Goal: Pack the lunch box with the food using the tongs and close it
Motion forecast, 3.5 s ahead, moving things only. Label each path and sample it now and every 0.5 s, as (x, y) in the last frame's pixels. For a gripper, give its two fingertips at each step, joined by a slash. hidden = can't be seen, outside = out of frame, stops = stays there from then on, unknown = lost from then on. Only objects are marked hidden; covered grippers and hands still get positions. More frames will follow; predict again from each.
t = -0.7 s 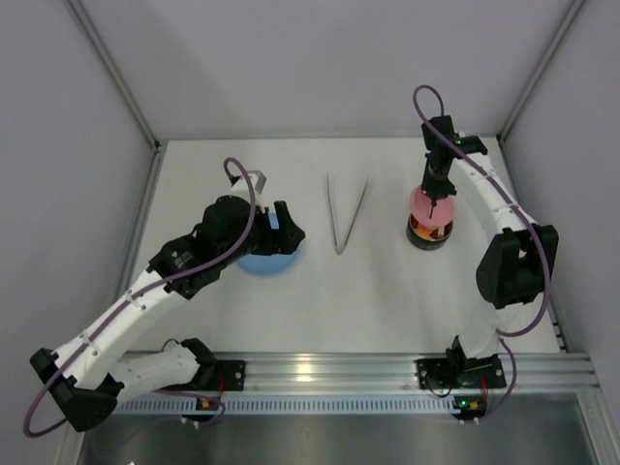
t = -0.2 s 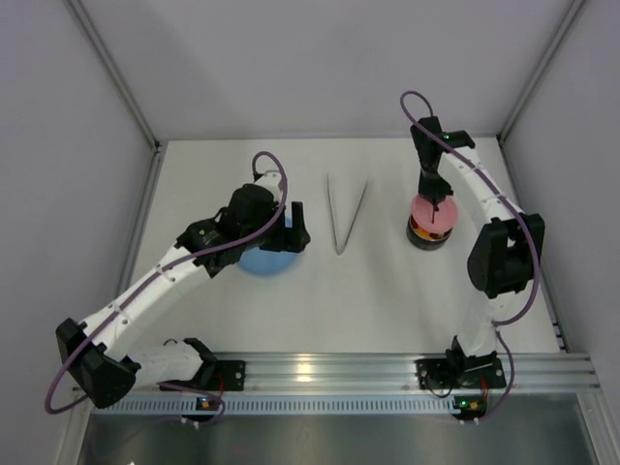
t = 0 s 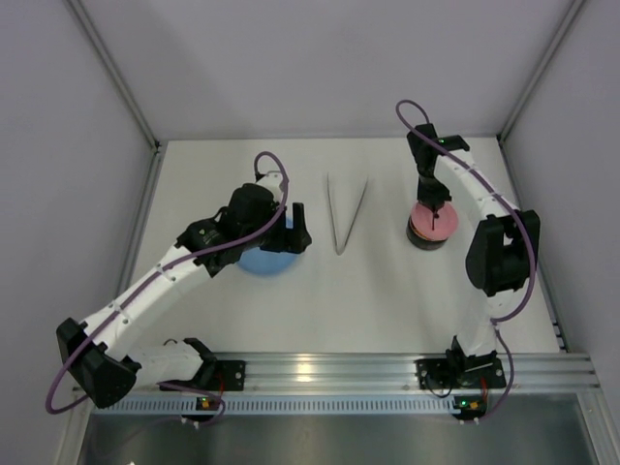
pink round lid: (434, 220) (433, 222) (431, 222) (430, 220) (429, 220) (423, 219) stops
robot's left gripper: (280, 236)/(310, 240) (281, 235)/(310, 240) (282, 237)/(311, 242) (283, 238)/(312, 243) (283, 237)/(311, 242) (283, 238)/(312, 243) (284, 239)/(313, 244) (285, 217)/(316, 219)
robot's right gripper: (435, 210)/(436, 210) (431, 215)/(432, 215) (428, 213)/(429, 213) (425, 212)/(426, 212) (413, 213)/(421, 214) (404, 213)/(418, 215) (406, 204)/(424, 207) (388, 166)/(422, 171)

